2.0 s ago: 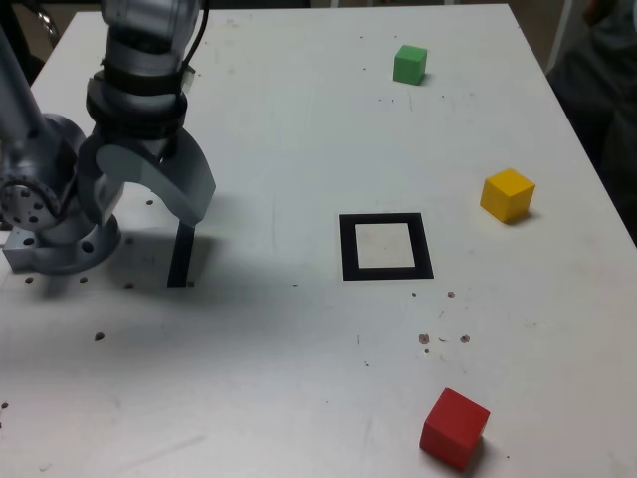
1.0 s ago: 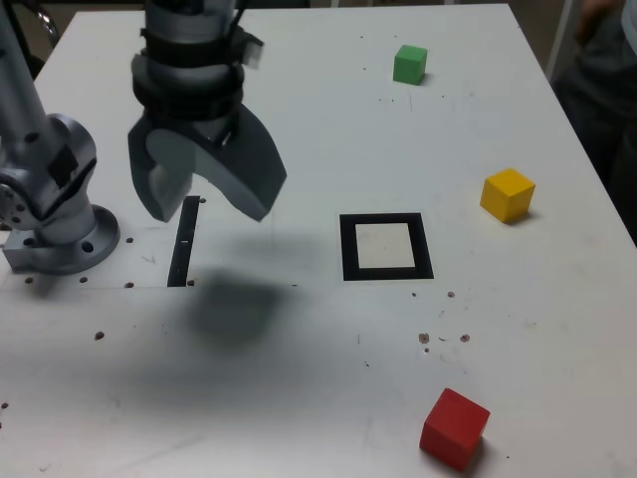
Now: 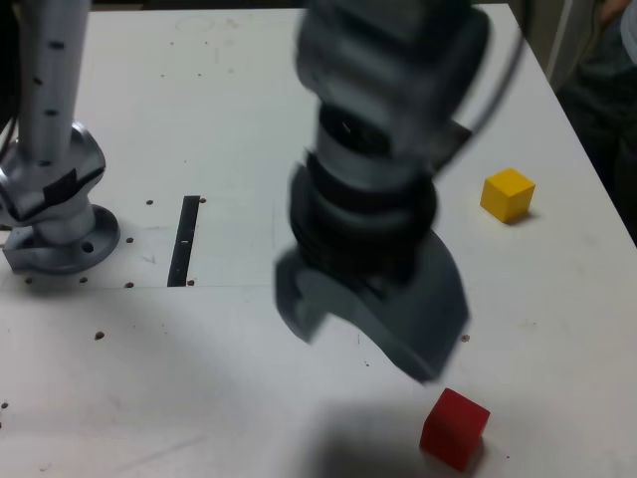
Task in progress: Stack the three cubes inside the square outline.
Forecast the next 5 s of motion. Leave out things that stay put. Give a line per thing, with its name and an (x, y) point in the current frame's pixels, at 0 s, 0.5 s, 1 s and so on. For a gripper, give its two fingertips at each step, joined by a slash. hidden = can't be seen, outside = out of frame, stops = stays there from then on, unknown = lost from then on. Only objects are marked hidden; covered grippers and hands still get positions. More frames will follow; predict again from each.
red cube: (455, 429) (455, 429) (455, 429) hidden hidden hidden (344, 231) (357, 225) (372, 221) (379, 229) (380, 237)
gripper: (431, 380)/(326, 317) (473, 456)/(375, 387) outside/(394, 420) (450, 462)/(403, 424) (432, 440)/(406, 419) (400, 384)/(385, 373) (351, 258)/(336, 252) (351, 249)/(337, 245) (369, 240)/(356, 237) (399, 254)/(363, 245) (431, 268)/(357, 247)

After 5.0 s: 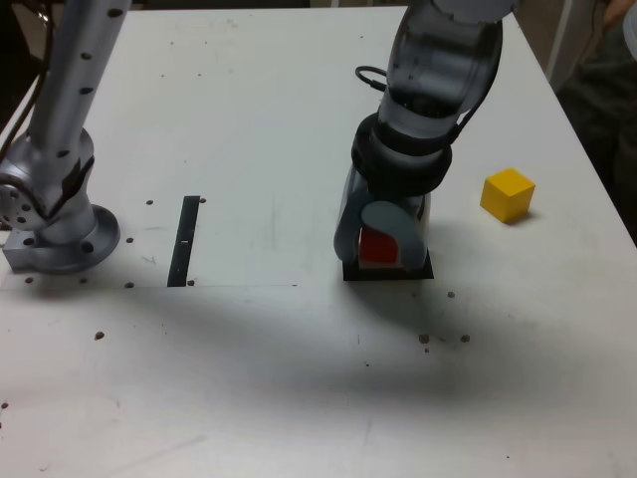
yellow cube: (508, 195) (508, 195) (508, 195) (508, 195) (508, 195) (508, 195) (504, 195) (492, 172) (430, 141) (374, 165) (365, 196)
gripper: (431, 268)/(357, 247) (467, 213)/(377, 190) (525, 191)/(441, 140) (515, 219)/(457, 156) (519, 228)/(472, 174) (509, 202)/(487, 178) (495, 204)/(486, 194) (492, 194)/(482, 185) (423, 143)/(410, 137) (377, 190)/(362, 186) (362, 207)/(348, 204)

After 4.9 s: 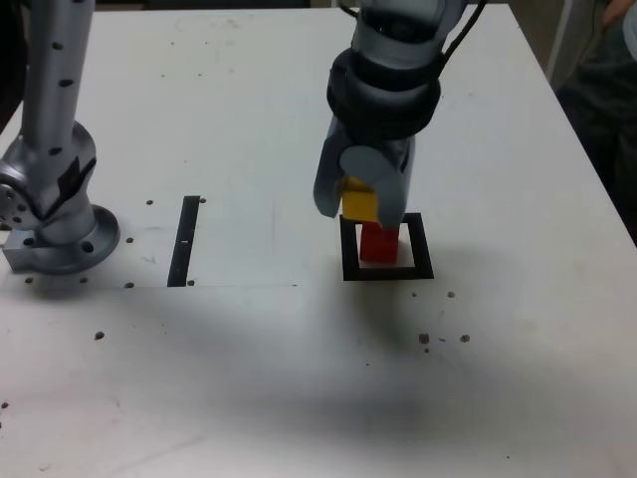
yellow cube: (363, 193) (370, 205) (377, 208) stops
gripper: (362, 208)/(348, 204) (367, 220)/(353, 216) (397, 232)/(360, 222) (402, 234)/(356, 221) (440, 238)/(352, 211) (435, 162)/(353, 131) (426, 66)/(357, 46) (439, 78)/(379, 54) (441, 87)/(395, 69) (419, 75)/(401, 69) (407, 73)/(401, 71)

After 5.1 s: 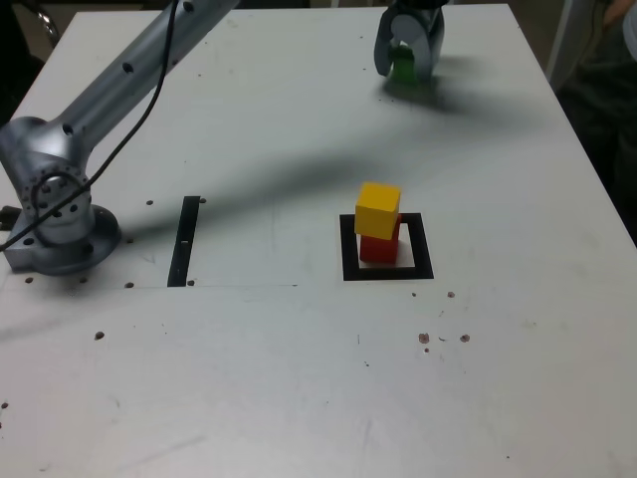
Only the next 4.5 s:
green cube: (407, 65) (419, 37) (414, 13) (400, 76) (374, 128) (363, 158) (368, 171) (378, 178) stops
gripper: (406, 72)/(400, 70) (414, 50)/(409, 49) (414, 16)/(408, 15) (397, 82)/(390, 80) (366, 141)/(358, 139) (356, 174)/(348, 172) (363, 183)/(355, 181) (404, 200)/(363, 189) (449, 204)/(354, 180) (436, 137)/(331, 121)

